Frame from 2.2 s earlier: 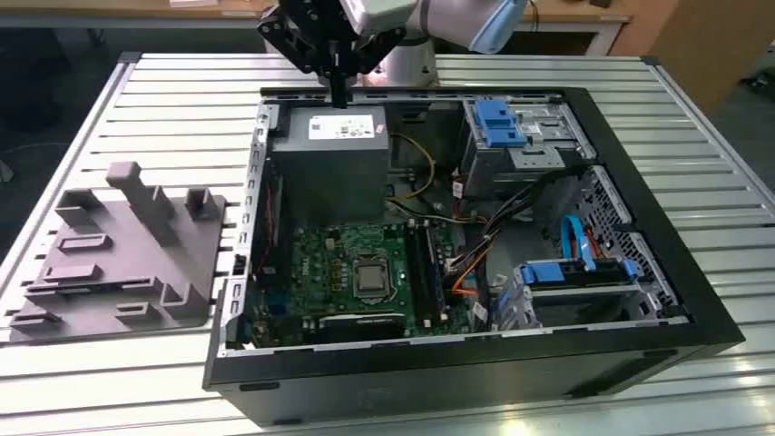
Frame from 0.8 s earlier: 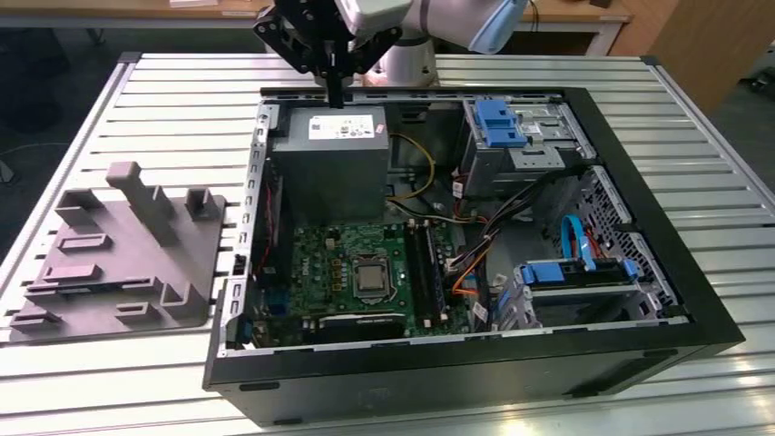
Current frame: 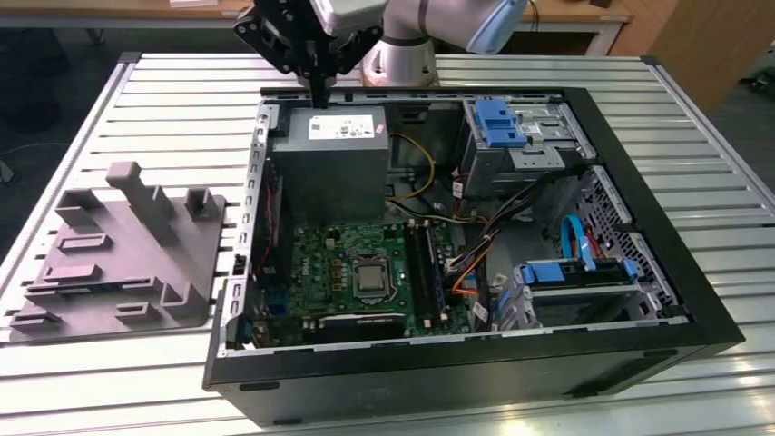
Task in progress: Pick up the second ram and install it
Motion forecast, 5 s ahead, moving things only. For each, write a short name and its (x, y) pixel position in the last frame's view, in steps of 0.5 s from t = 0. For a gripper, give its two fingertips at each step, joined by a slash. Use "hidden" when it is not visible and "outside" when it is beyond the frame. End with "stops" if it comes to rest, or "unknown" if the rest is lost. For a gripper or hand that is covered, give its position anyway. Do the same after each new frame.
gripper: (325, 110)/(324, 110) (313, 110)/(313, 110) (303, 111)/(303, 111) (292, 111)/(292, 111) (280, 111)/(280, 111) (270, 112)/(270, 112) (261, 112)/(261, 112) (252, 113)/(252, 113) (240, 114)/(240, 114) (227, 114)/(227, 114) (214, 115)/(214, 115)

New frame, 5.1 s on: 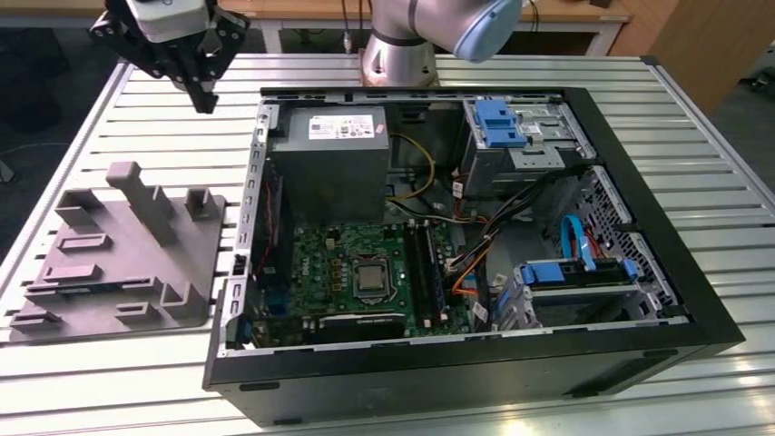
gripper: (212, 115)/(212, 115) (201, 116)/(200, 116) (189, 117)/(189, 117) (172, 118)/(172, 118) (157, 120)/(157, 120) (146, 121)/(145, 121) (135, 123)/(135, 123) (130, 125)/(129, 125) (127, 127)/(127, 127) (126, 128)/(126, 128) (124, 133)/(124, 133)

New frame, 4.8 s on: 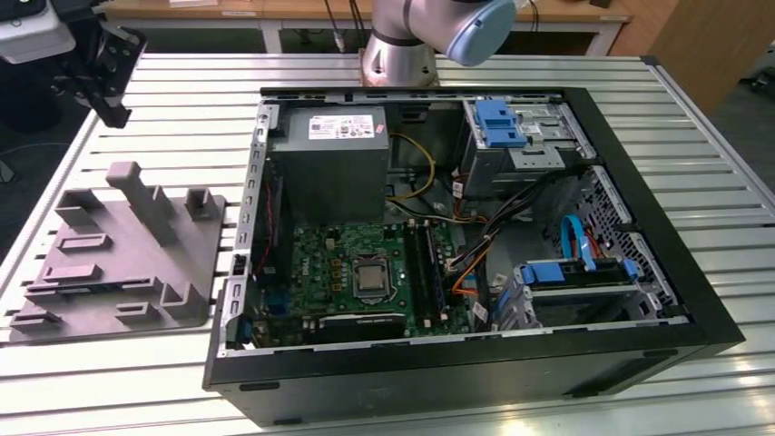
gripper: (125, 130)/(125, 130) (122, 137)/(122, 137) (118, 144)/(117, 144) (112, 151)/(112, 151) (104, 154)/(104, 154) (98, 158)/(97, 158) (92, 164)/(92, 164) (87, 170)/(87, 170) (83, 176)/(82, 176) (78, 183)/(78, 183) (74, 189)/(74, 189)

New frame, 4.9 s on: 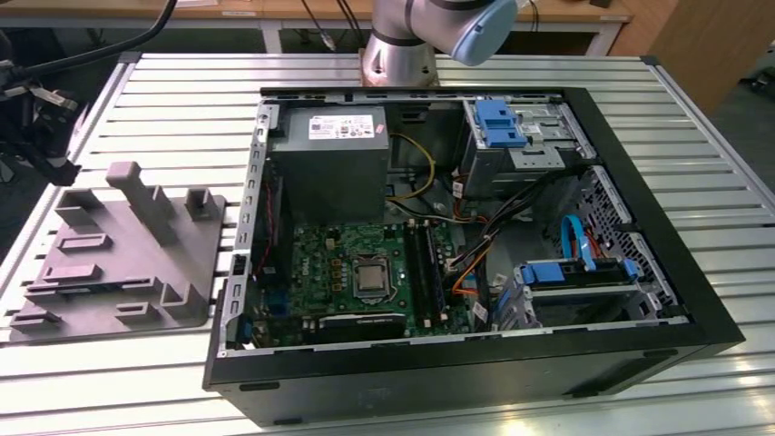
gripper: (75, 188)/(74, 188) (71, 194)/(71, 194) (68, 202)/(68, 202) (65, 208)/(65, 208) (62, 214)/(62, 214) (61, 221)/(60, 221) (59, 228)/(59, 228) (58, 233)/(58, 233) stops

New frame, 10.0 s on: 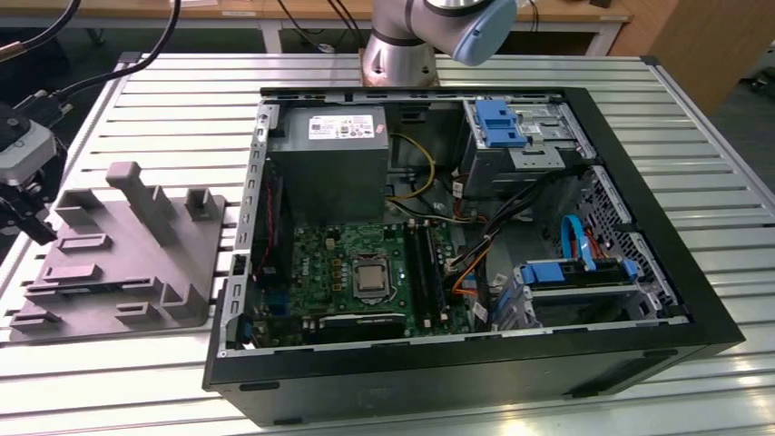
gripper: (55, 245)/(54, 245) (55, 245)/(55, 245) (56, 245)/(56, 245) (57, 245)/(56, 246) (57, 246)/(57, 246) (58, 246)/(58, 246) (59, 246)/(59, 246) (59, 247)/(59, 247) (64, 247)/(64, 247) (70, 247)/(70, 247) (70, 247)/(70, 247)

